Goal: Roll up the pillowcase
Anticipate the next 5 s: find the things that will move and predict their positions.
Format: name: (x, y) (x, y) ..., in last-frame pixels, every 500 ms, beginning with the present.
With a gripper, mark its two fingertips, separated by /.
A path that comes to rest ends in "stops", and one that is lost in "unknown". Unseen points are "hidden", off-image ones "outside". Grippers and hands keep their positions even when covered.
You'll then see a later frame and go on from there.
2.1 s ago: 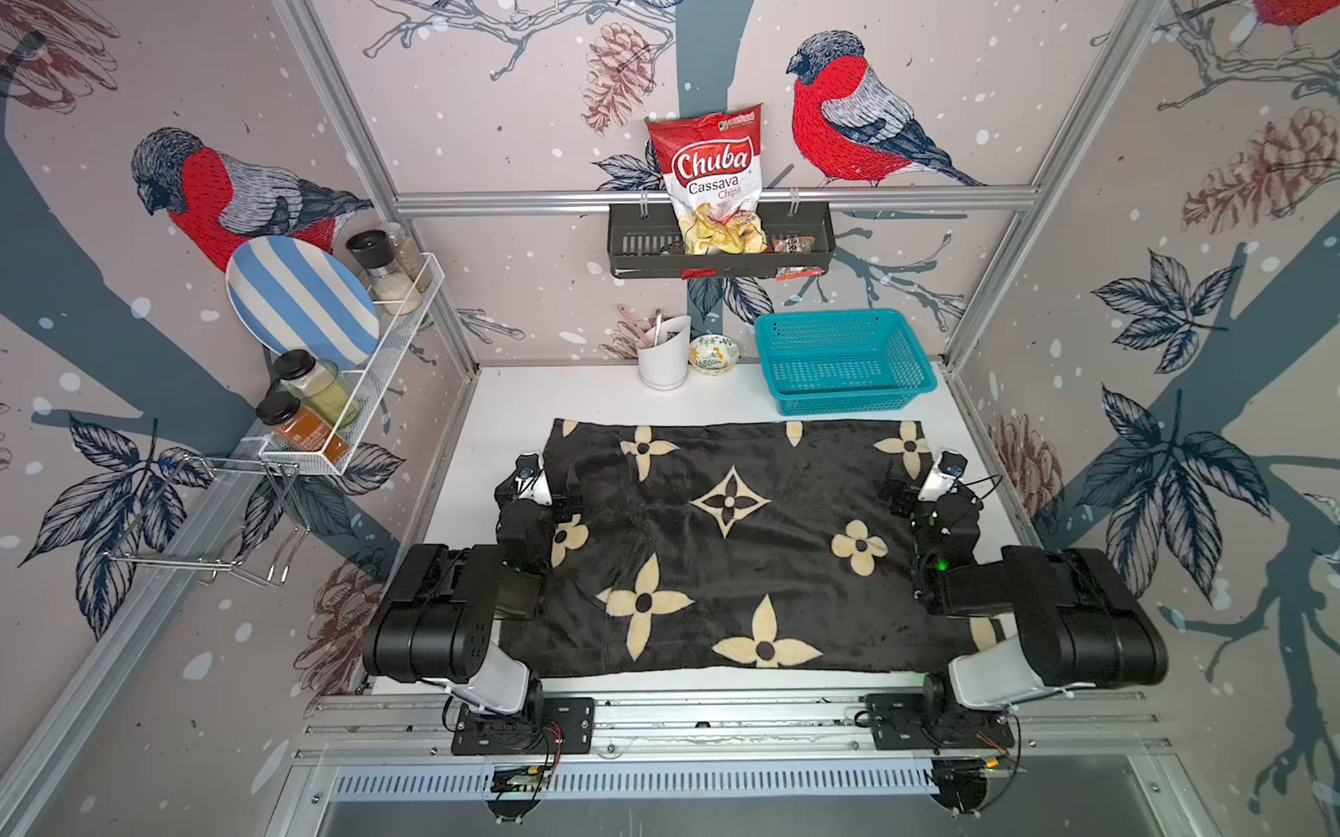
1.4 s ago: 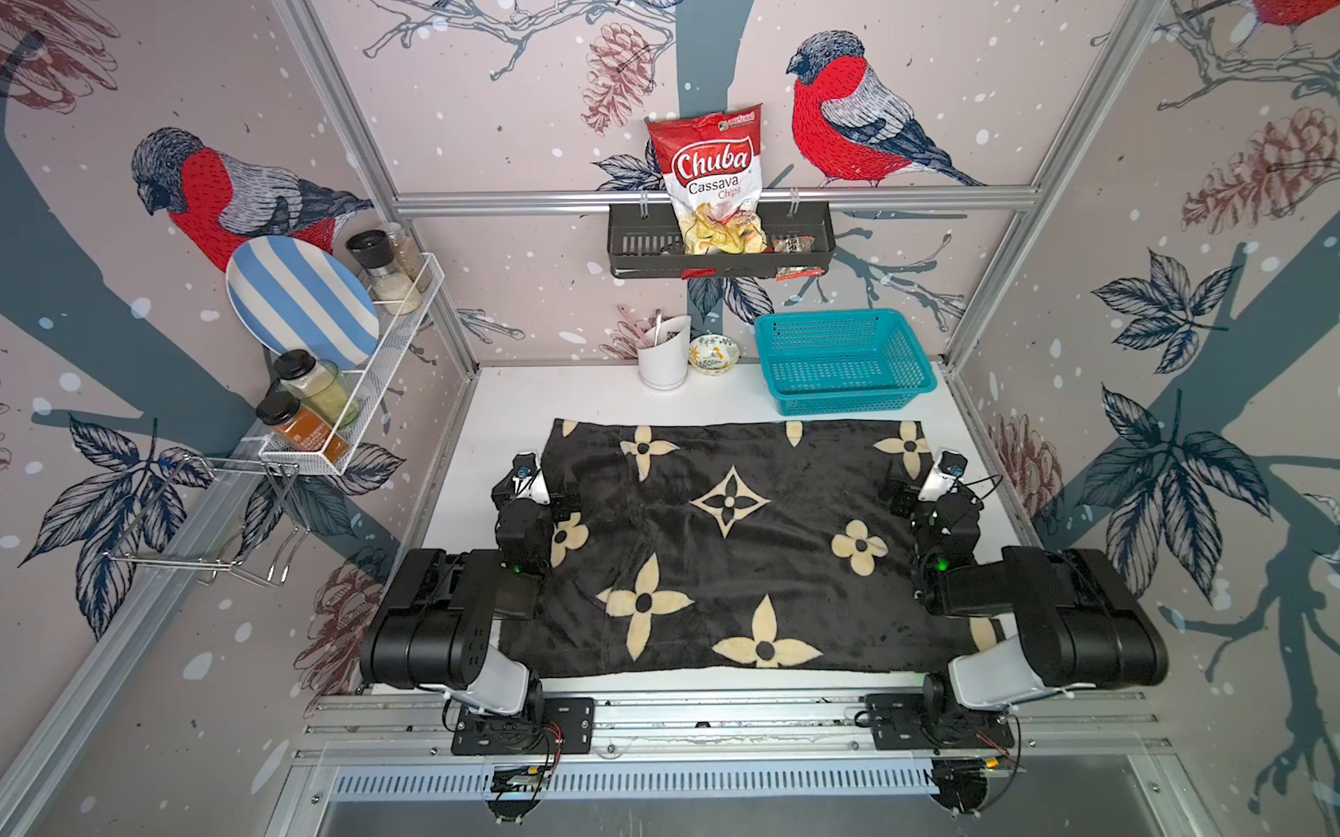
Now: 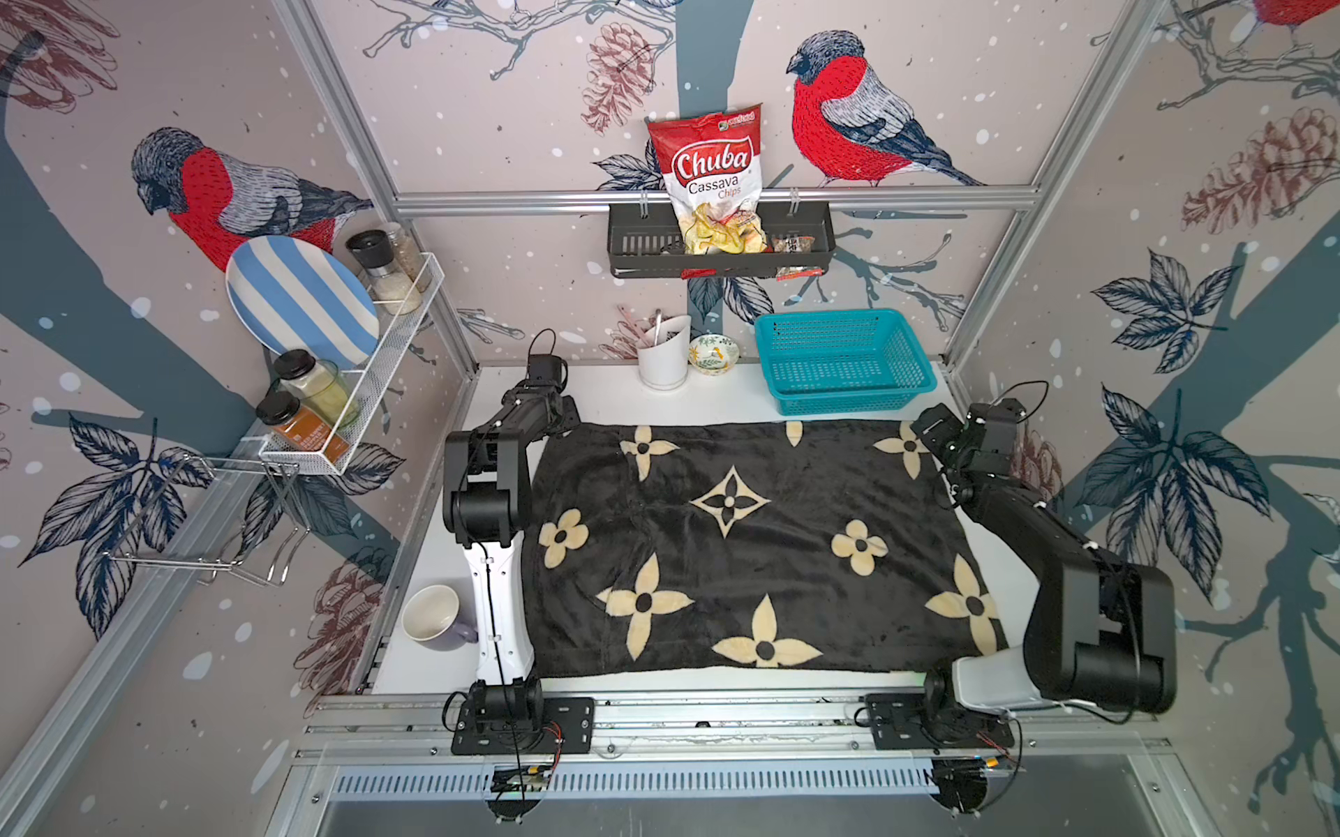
robot's left gripper: (543, 428)/(569, 420) (547, 423)/(568, 416) (561, 426)/(561, 425) (564, 422)/(564, 422) (565, 418)/(565, 418) (554, 407)/(554, 407) (555, 409)/(555, 409) (557, 410)/(557, 410) (557, 412)/(557, 412) (556, 410)/(556, 410) (551, 388)/(551, 388)
robot's right gripper: (926, 412)/(960, 448) (921, 412)/(957, 447) (946, 421)/(972, 449) (918, 414)/(933, 430) (916, 411)/(926, 421) (941, 417)/(942, 418) (922, 411)/(938, 426) (908, 415)/(925, 427) (911, 420)/(925, 428) (932, 427)/(933, 427) (944, 411)/(945, 411)

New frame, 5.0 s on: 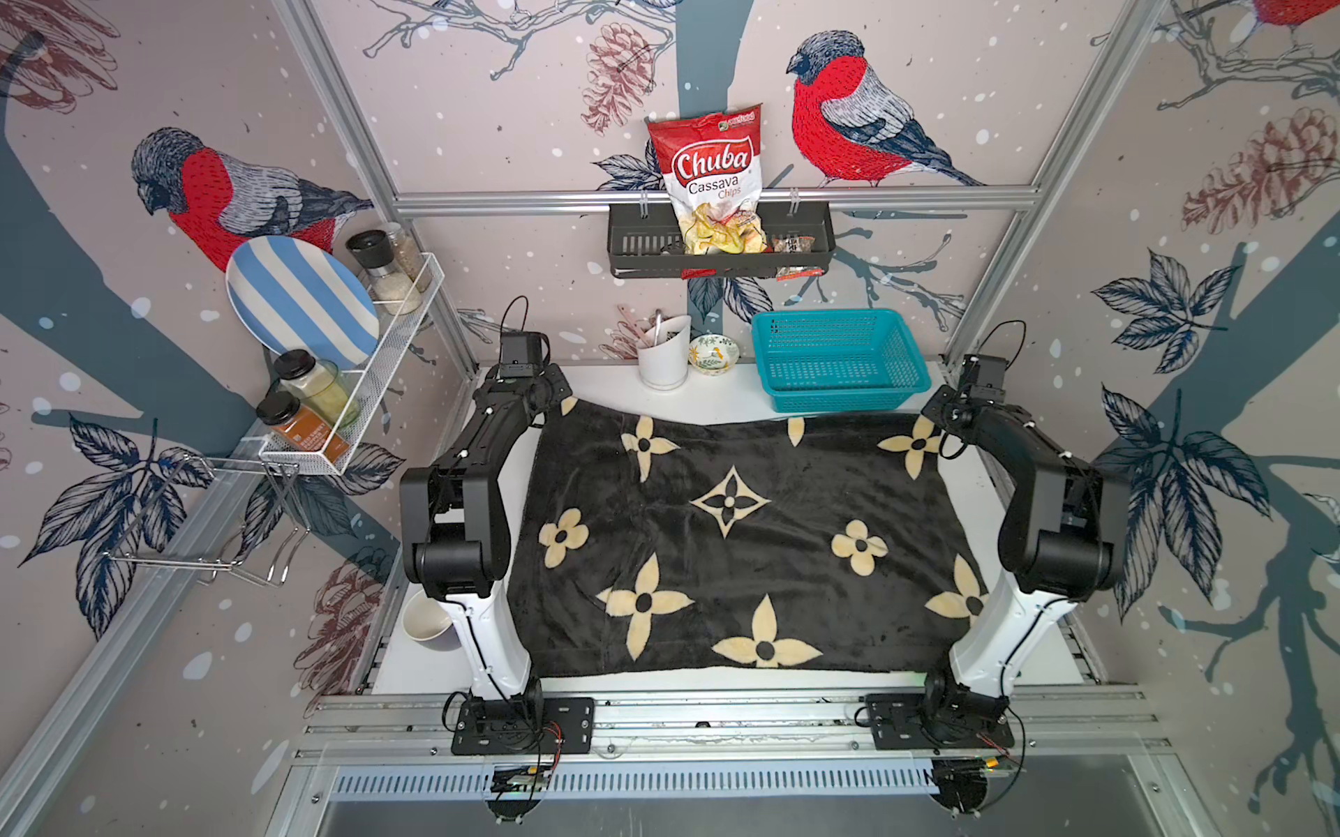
black floral pillowcase: (747, 544) (745, 525) (739, 481) (740, 506) (741, 525) stops
robot's left gripper: (551, 388)/(551, 388) (532, 359)/(532, 359) (524, 344)/(524, 344) (515, 401)/(515, 401) (504, 439)/(504, 439) (494, 476)/(494, 476) (485, 493)/(485, 493) (494, 543)/(494, 543) (487, 548)/(487, 548) (488, 582)/(503, 558) (523, 515)/(536, 502)
robot's right gripper: (944, 411)/(945, 411) (961, 371)/(962, 371) (954, 349)/(954, 349) (976, 415)/(977, 415) (1003, 460)/(1004, 461) (1010, 498)/(1011, 498) (1019, 521)/(1019, 522) (1007, 557)/(1008, 558) (1012, 566)/(1012, 567) (993, 559)/(1012, 594) (896, 504)/(918, 520)

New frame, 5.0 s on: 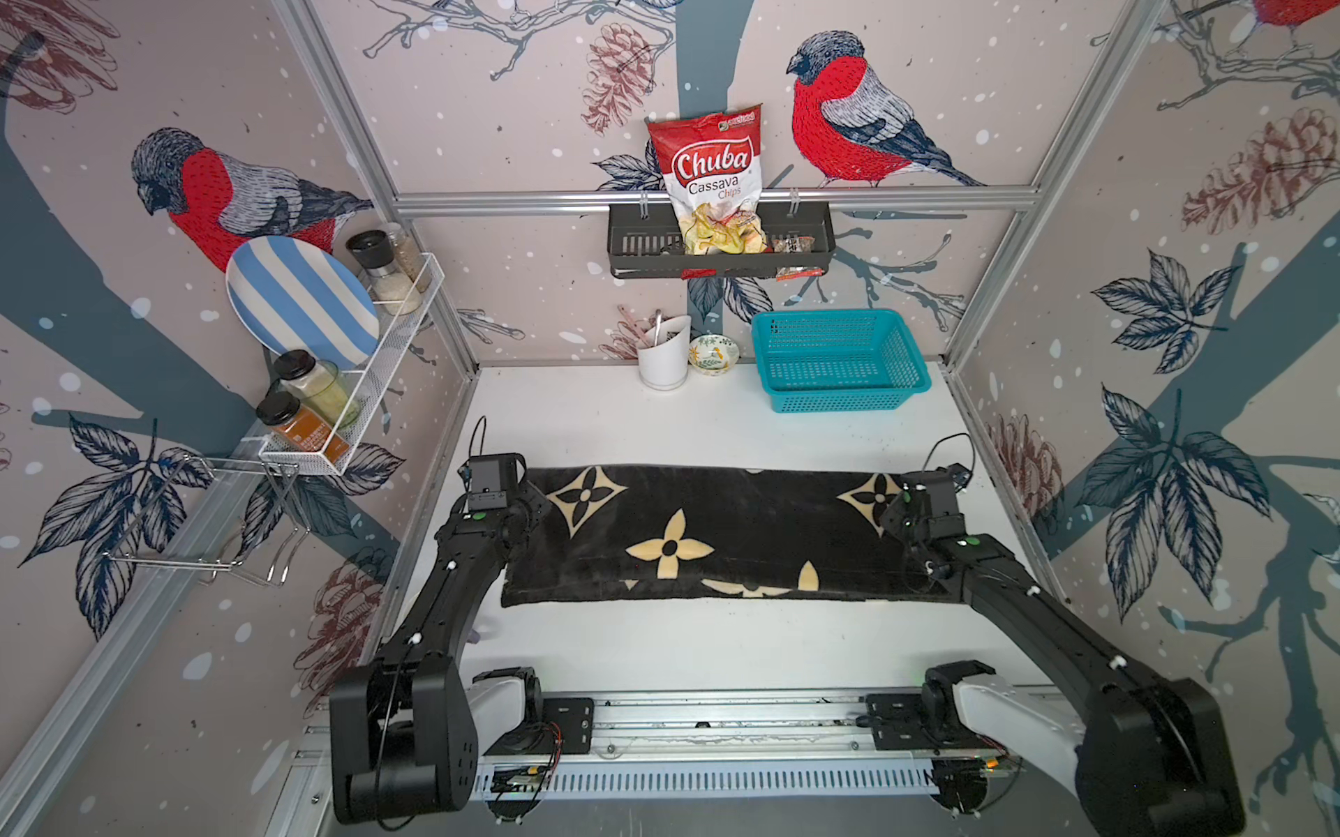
black floral pillowcase: (739, 536) (752, 523) (798, 506) (798, 506) (798, 506) (798, 506) (798, 506) (801, 503) (812, 499) stops
robot's left gripper: (523, 515)/(536, 502) (559, 537)/(566, 532) (613, 564)/(632, 545) (581, 520)/(609, 505) (572, 518)/(598, 508) (574, 514)/(598, 505) (586, 505)/(603, 498) (592, 485)/(592, 485) (626, 455)/(626, 455) (638, 469)/(638, 469) (619, 464)/(645, 451)
robot's right gripper: (896, 504)/(919, 520) (890, 510)/(892, 511) (921, 449)/(927, 456) (868, 439)/(899, 457) (704, 514)/(740, 501) (596, 604)/(621, 576) (594, 617)/(610, 598) (607, 585)/(609, 584) (641, 561)/(642, 560) (668, 570)/(669, 569) (664, 568)/(666, 567)

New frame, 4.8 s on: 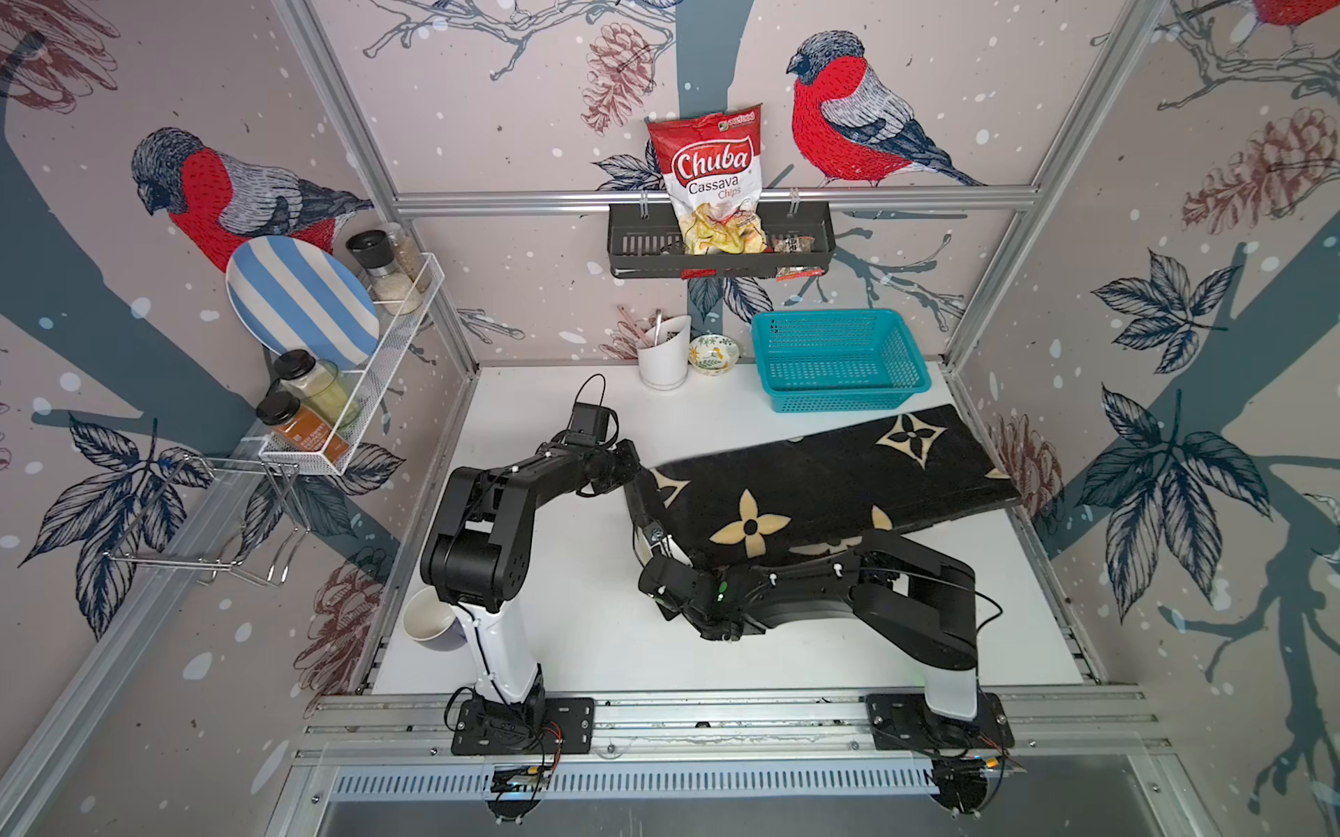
robot's left gripper: (637, 469)/(638, 469) (613, 479)/(642, 464) (631, 496)/(647, 487) (634, 496)/(642, 491) (633, 496)/(642, 491) (626, 492)/(647, 479) (619, 466)/(642, 453) (632, 499)/(659, 483) (641, 484)/(642, 484) (630, 462)/(654, 452) (645, 508)/(652, 506)
robot's right gripper: (665, 569)/(666, 568) (665, 568)/(666, 567) (664, 568)/(665, 567) (635, 562)/(664, 543) (643, 574)/(667, 557) (663, 563)/(665, 561) (681, 550)/(683, 549) (678, 554)/(680, 554) (674, 564)/(676, 564) (700, 563)/(703, 563) (706, 559)/(708, 560)

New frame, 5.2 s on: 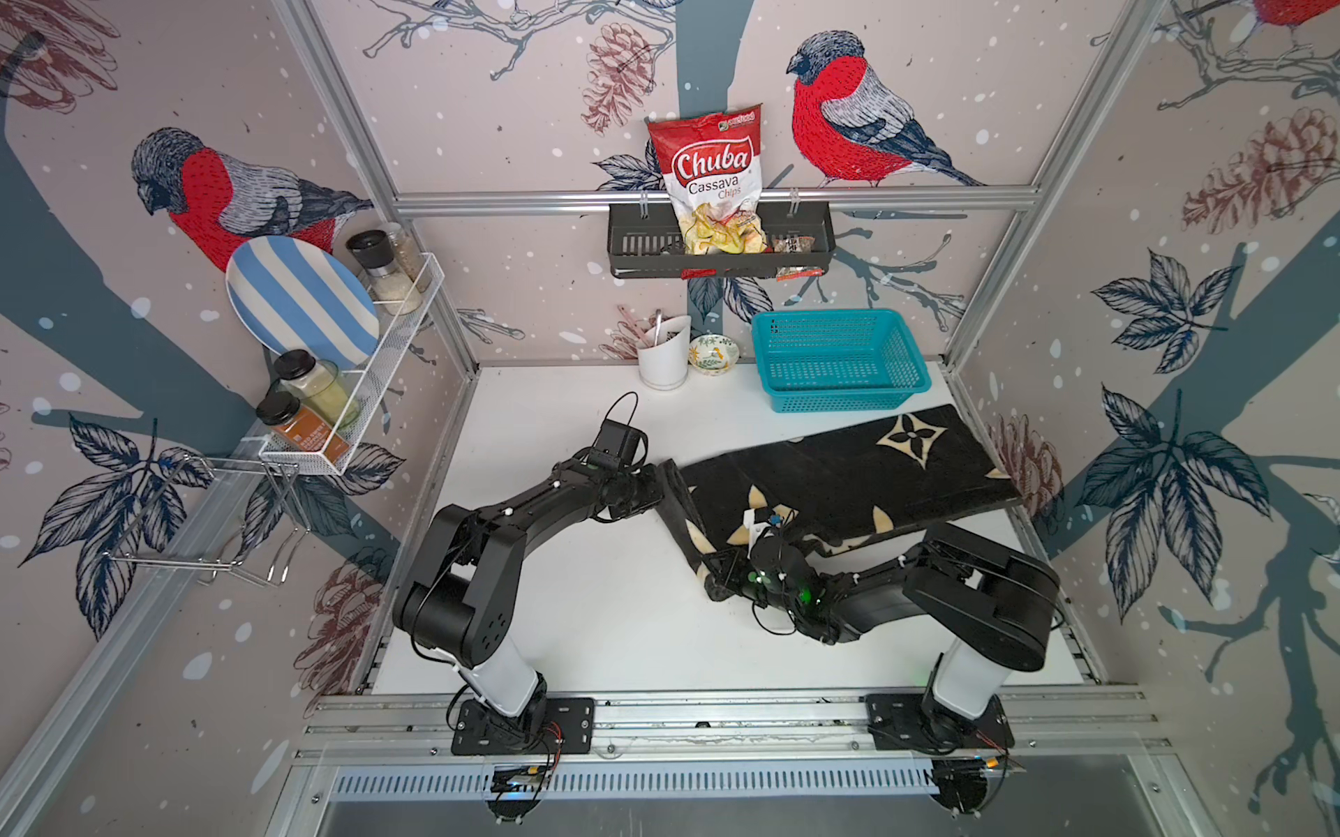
robot's left gripper: (656, 498)/(662, 496) (658, 489)/(683, 478) (642, 514)/(671, 500) (660, 504)/(675, 496) (662, 502)/(672, 497) (662, 502)/(672, 497) (662, 501)/(673, 495) (648, 472)/(681, 457) (664, 509)/(690, 496) (681, 496)/(691, 492) (681, 495)/(688, 492)
robot's right gripper: (706, 558)/(708, 559) (707, 557)/(708, 558) (708, 557)/(709, 558) (709, 558)/(711, 559) (694, 544)/(720, 546) (677, 537)/(705, 525) (685, 535)/(688, 534) (708, 534)/(711, 534) (708, 533)/(709, 534) (709, 535)/(711, 537) (695, 522)/(725, 524)

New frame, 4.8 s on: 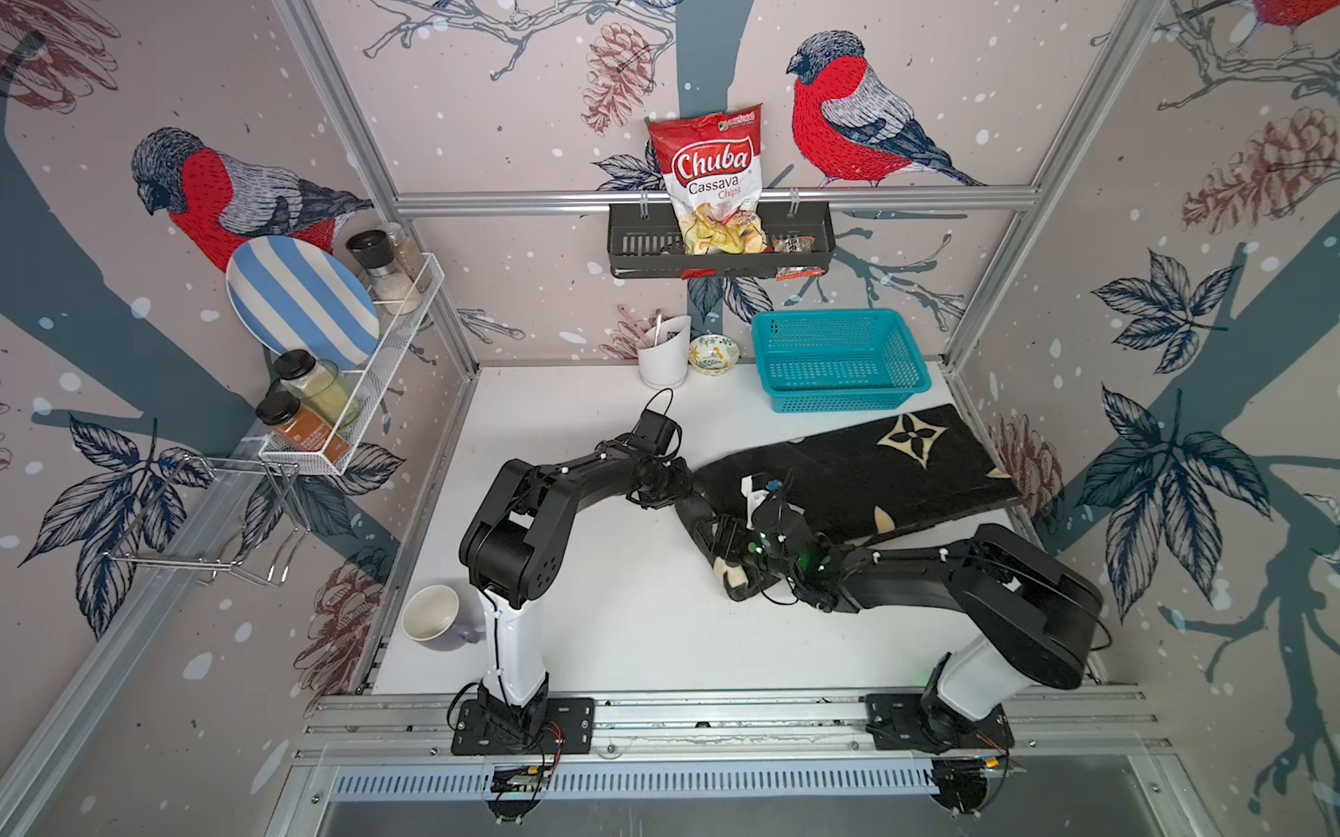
robot's left gripper: (682, 495)/(689, 492) (680, 495)/(688, 492) (680, 496)/(689, 492) (680, 493)/(690, 489) (644, 459)/(675, 447) (669, 497)/(700, 487) (693, 498)/(705, 494) (693, 498)/(705, 494) (693, 498)/(705, 495) (680, 477)/(711, 468) (702, 493)/(736, 484)
robot's right gripper: (697, 525)/(720, 531) (686, 527)/(716, 519) (692, 546)/(722, 535) (711, 542)/(712, 542) (696, 546)/(699, 546) (711, 547)/(712, 548) (700, 534)/(716, 547) (693, 542)/(731, 540) (712, 554)/(713, 554) (741, 547)/(744, 547) (758, 539)/(760, 540)

